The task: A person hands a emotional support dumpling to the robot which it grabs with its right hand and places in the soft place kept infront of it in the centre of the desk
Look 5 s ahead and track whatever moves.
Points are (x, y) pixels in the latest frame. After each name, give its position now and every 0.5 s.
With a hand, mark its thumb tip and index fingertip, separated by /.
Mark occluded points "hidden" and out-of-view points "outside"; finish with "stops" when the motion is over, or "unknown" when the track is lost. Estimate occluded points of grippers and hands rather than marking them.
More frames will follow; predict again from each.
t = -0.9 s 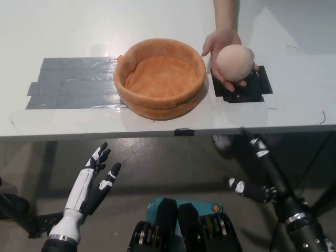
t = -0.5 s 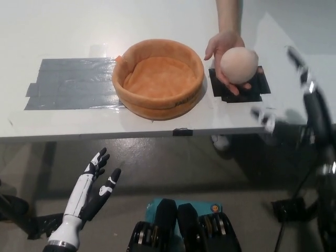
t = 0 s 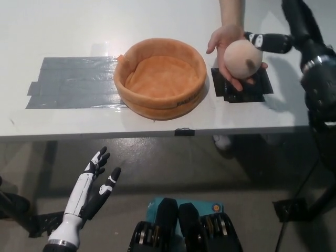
cream plush dumpling: (243, 59) (244, 55) (244, 60) (242, 56) (230, 16) (183, 9) (152, 40) (153, 72) (164, 75) (157, 77) (158, 78)
left robot hand: (119, 169)/(106, 148) (118, 165)/(106, 144) (118, 165)/(106, 144) (118, 163)/(106, 142) (117, 160)/(106, 140) stops
right robot hand: (245, 35)/(278, 0) (227, 58)/(238, 1) (227, 80)/(234, 34) (230, 62)/(240, 40) (220, 19)/(228, 11) (170, 12)/(178, 0) (138, 47)/(146, 17) (130, 74)/(139, 17) (136, 20)/(165, 0) (206, 96)/(237, 44) (235, 150)/(260, 93)
human hand: (207, 52)/(240, 90) (208, 49)/(226, 82) (208, 51)/(219, 89) (211, 49)/(216, 88) outside outside outside outside outside outside outside

